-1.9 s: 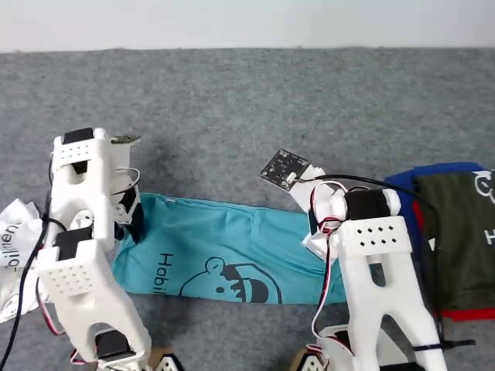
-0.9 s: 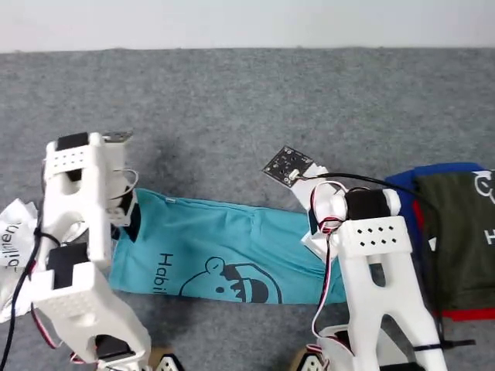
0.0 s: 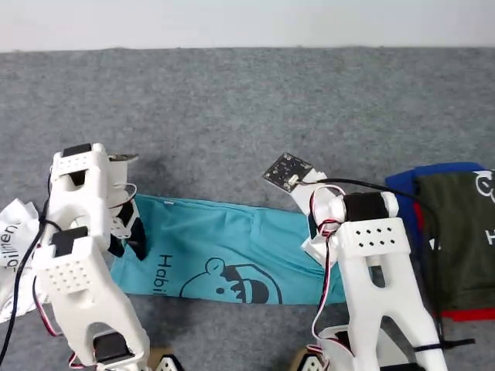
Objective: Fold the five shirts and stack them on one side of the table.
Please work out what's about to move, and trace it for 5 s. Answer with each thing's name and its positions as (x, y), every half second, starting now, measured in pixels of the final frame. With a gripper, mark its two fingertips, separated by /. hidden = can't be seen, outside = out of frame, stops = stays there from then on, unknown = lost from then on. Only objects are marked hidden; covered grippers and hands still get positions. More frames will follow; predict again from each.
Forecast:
teal shirt: (229, 250) (229, 250) (229, 250) (228, 249) (228, 249) (228, 249) (228, 249) (228, 249) (225, 248) (225, 248) (243, 250)
left gripper: (142, 260)/(121, 257) (135, 257)/(123, 254) (135, 257)/(123, 254) (135, 246)/(120, 243) (132, 244)/(110, 241) (125, 236)/(94, 231) (138, 250)/(104, 244) (133, 256)/(103, 250) (126, 254)/(108, 250) (130, 253)/(123, 251) (179, 257)/(173, 254)
right gripper: (326, 260)/(331, 256) (326, 260)/(331, 256) (326, 260)/(331, 256) (326, 260)/(331, 256) (326, 260)/(331, 256) (326, 260)/(331, 256) (326, 260)/(331, 256) (326, 260)/(331, 256) (326, 260)/(331, 256) (333, 259)/(337, 255) (364, 253)/(370, 250)

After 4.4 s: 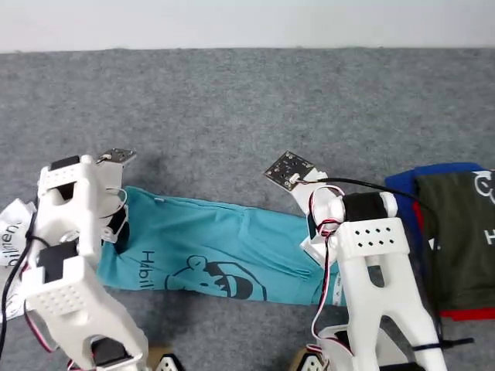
teal shirt: (222, 247) (239, 250) (257, 252) (275, 254) (280, 254) (285, 254) stops
left gripper: (120, 253)/(113, 250) (169, 256)/(163, 253) (218, 259)/(213, 256) (268, 263)/(263, 259) (302, 271)/(297, 267) (320, 280)/(316, 276) (329, 271)/(316, 251) (292, 246)/(269, 224) (256, 222)/(223, 197) (208, 206)/(168, 192) (189, 199)/(146, 190)
right gripper: (326, 260)/(331, 256) (358, 254)/(363, 251) (389, 249)/(395, 247) (420, 243)/(428, 242) (456, 245)/(464, 244) (456, 245)/(464, 244) (455, 247)/(463, 246) (379, 252)/(386, 248) (302, 257)/(309, 251) (294, 256)/(299, 251) (299, 247)/(305, 242)

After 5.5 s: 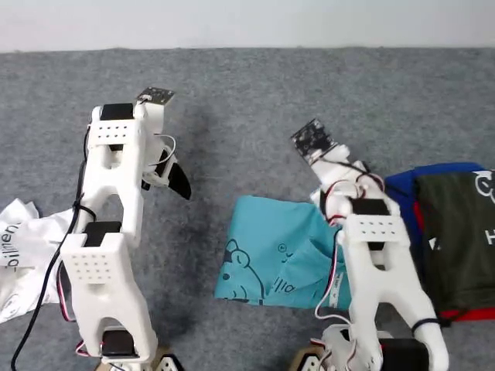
teal shirt: (285, 254) (285, 254) (285, 254) (286, 255) (288, 256) (288, 256) (287, 254) (284, 249) (319, 221) (363, 196) (395, 182)
left gripper: (189, 199)/(146, 190) (189, 199)/(146, 190) (189, 199)/(146, 190) (189, 200)/(146, 190) (189, 200)/(146, 191) (189, 203)/(146, 194) (189, 208)/(146, 199) stops
right gripper: (336, 216)/(341, 212) (295, 244)/(301, 240) (314, 269)/(319, 264) (336, 276)/(342, 272) (349, 259)/(360, 254) (333, 247)/(352, 238) (316, 237)/(333, 229) (312, 228)/(321, 223) (344, 205)/(351, 203) (381, 188)/(388, 187) (406, 179)/(413, 178)

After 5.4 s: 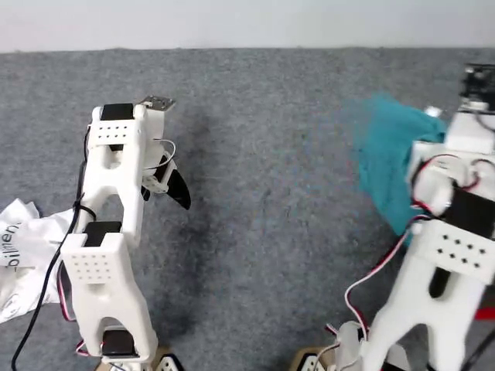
teal shirt: (422, 172) (451, 184) (461, 209) (473, 222) (477, 227) (479, 230) (481, 233) stops
white shirt: (23, 259) (23, 259) (23, 259) (23, 259) (23, 259) (23, 259) (23, 259) (23, 259) (24, 258) (52, 242) (189, 166)
left gripper: (189, 209)/(146, 201) (189, 209)/(146, 201) (202, 223)/(160, 211) (208, 228)/(166, 215) (208, 228)/(167, 215) (208, 229)/(167, 215) (200, 221)/(158, 209) (166, 190)/(121, 184) outside (44, 254)/(35, 254) (172, 173)/(165, 172)
right gripper: (426, 172)/(433, 172) (475, 195)/(482, 196) (486, 235)/(492, 238) (488, 258)/(493, 261) (484, 258)/(492, 263) (478, 255)/(490, 261) (469, 250)/(485, 257) (443, 242)/(460, 245) (401, 240)/(418, 239) (398, 246)/(415, 243) (398, 246)/(415, 243)

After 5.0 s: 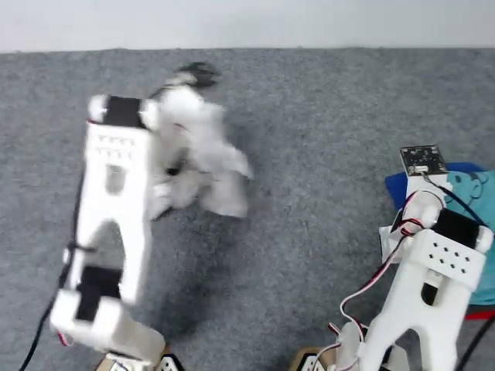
white shirt: (189, 166) (210, 242) (219, 249) (219, 249) (219, 249) (217, 249) (195, 250) (168, 251) (146, 254) (139, 271) (135, 271)
left gripper: (172, 173)/(165, 172) (183, 241)/(176, 236) (218, 259)/(207, 245) (207, 240)/(189, 226) (262, 265)/(241, 249) (265, 265)/(256, 258) (218, 260)/(212, 256) (161, 255)/(154, 251) (116, 254)/(108, 251) (116, 267)/(107, 265) (138, 249)/(101, 251)
right gripper: (398, 246)/(415, 243) (398, 246)/(415, 243) (398, 246)/(415, 243) (398, 246)/(415, 243) (411, 247)/(428, 247) (421, 251)/(438, 252) (422, 252)/(439, 253) (422, 252)/(439, 253) (399, 255)/(415, 253) (281, 269)/(295, 256) (282, 267)/(297, 253)

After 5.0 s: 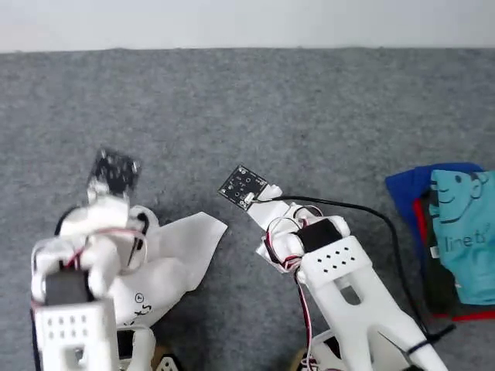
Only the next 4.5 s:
white shirt: (135, 271) (131, 271) (126, 270) (149, 253) (191, 226) (232, 199) (244, 199) (235, 218) (228, 233) (222, 246)
left gripper: (138, 249)/(101, 251) (89, 232)/(54, 240) (49, 241)/(15, 254) (49, 245)/(15, 257) (59, 242)/(24, 254) (70, 240)/(33, 250) (74, 239)/(37, 249) (75, 239)/(37, 249) (74, 238)/(37, 248) (73, 235)/(37, 248)
right gripper: (282, 267)/(297, 253) (226, 270)/(236, 247) (175, 272)/(179, 256) (198, 231)/(202, 225) (261, 168)/(266, 162) (323, 104)/(330, 100) (319, 110)/(327, 105) (272, 161)/(279, 156) (241, 186)/(251, 178) (222, 193)/(236, 182)

